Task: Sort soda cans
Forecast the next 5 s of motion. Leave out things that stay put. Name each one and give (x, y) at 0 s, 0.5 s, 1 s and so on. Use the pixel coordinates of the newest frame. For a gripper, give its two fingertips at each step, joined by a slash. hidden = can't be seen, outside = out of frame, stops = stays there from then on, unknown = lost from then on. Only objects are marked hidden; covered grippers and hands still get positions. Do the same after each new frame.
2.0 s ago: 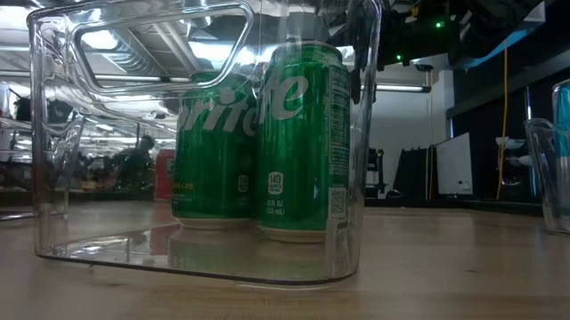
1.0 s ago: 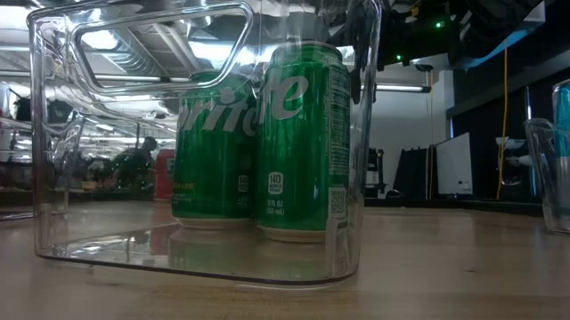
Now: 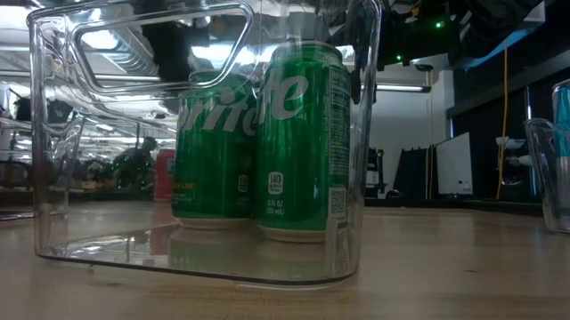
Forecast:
red Fanta can: hidden hidden hidden hidden hidden hidden hidden hidden hidden (186, 114) (146, 75)
robot's left gripper: (189, 89)/(191, 102) (189, 124)/(187, 134) (188, 139)/(185, 146) (193, 145)/(193, 148) (193, 162)/(192, 165) (189, 167)/(193, 168) (190, 170)/(192, 171) (192, 173)/(194, 174) (195, 167)/(197, 168) (198, 134)/(200, 133) (152, 80)/(152, 64)

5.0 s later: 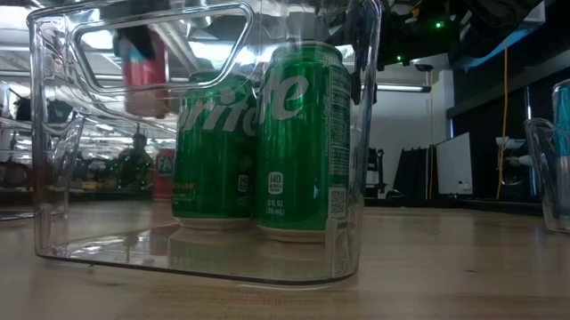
red Fanta can: (146, 75) (76, 41) (4, 49) (13, 99) (19, 141) (16, 149) stops
robot's left gripper: (152, 80)/(152, 64) (92, 47)/(86, 12) (49, 64)/(36, 31) (45, 101)/(24, 81) (38, 146)/(10, 136) (32, 142)/outside (93, 82)/(77, 59) (157, 68)/(169, 61) (182, 96)/(194, 93) (197, 97)/(211, 97) (180, 101)/(197, 104)

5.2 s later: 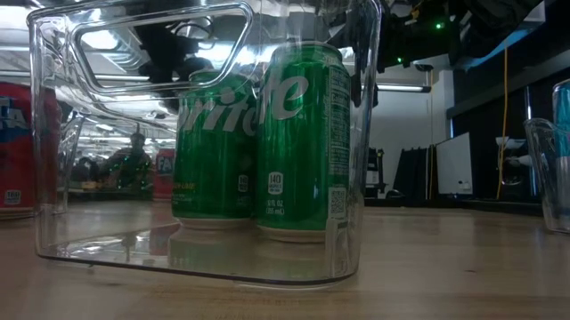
red Fanta can: (167, 175) (167, 175) (167, 175) (167, 175) (167, 175) (168, 175) (169, 165) (169, 122) (156, 77) (117, 31) (7, 4)
robot's left gripper: (178, 101)/(196, 104) (171, 123)/(190, 127) (161, 142)/(181, 147) (163, 144)/(183, 146) (164, 153)/(184, 155) (162, 168)/(182, 171) (163, 164)/(178, 167) (168, 115)/(181, 113) (162, 82)/(173, 69) (127, 39)/(127, 3) (48, 1)/outside

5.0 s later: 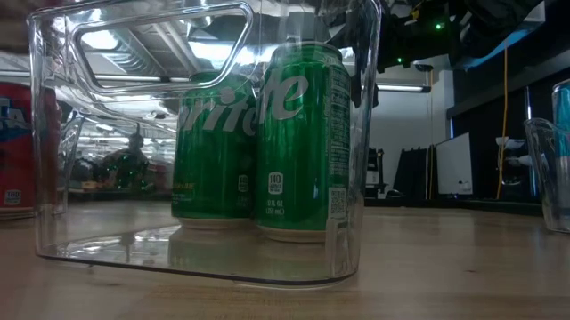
robot's left gripper: (48, 1)/outside outside outside outside outside (109, 1)/outside outside (199, 42)/(200, 33) (177, 64)/(177, 55) (168, 69)/(168, 54) (166, 78)/(166, 63)
robot's right gripper: (319, 84)/(323, 48) (319, 84)/(323, 48) (319, 84)/(323, 48) (318, 83)/(323, 47) (318, 83)/(323, 47) (318, 83)/(323, 47) (319, 86)/(323, 50) (311, 68)/(314, 37) (356, 34)/(356, 33) (398, 49)/(398, 46) (415, 59)/(415, 56)

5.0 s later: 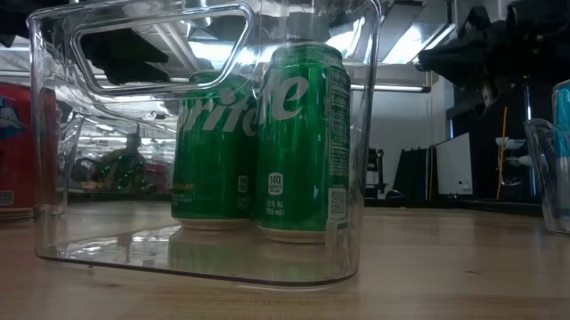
robot's left gripper: (166, 78)/(166, 63) (162, 92)/(161, 87) (152, 91)/(152, 91) (153, 85)/(153, 85) stops
robot's right gripper: (415, 59)/(415, 56) (430, 66)/(430, 63) (428, 68)/(428, 65) (426, 77)/(426, 74) (426, 108)/(425, 104) (435, 103)/(435, 99) stops

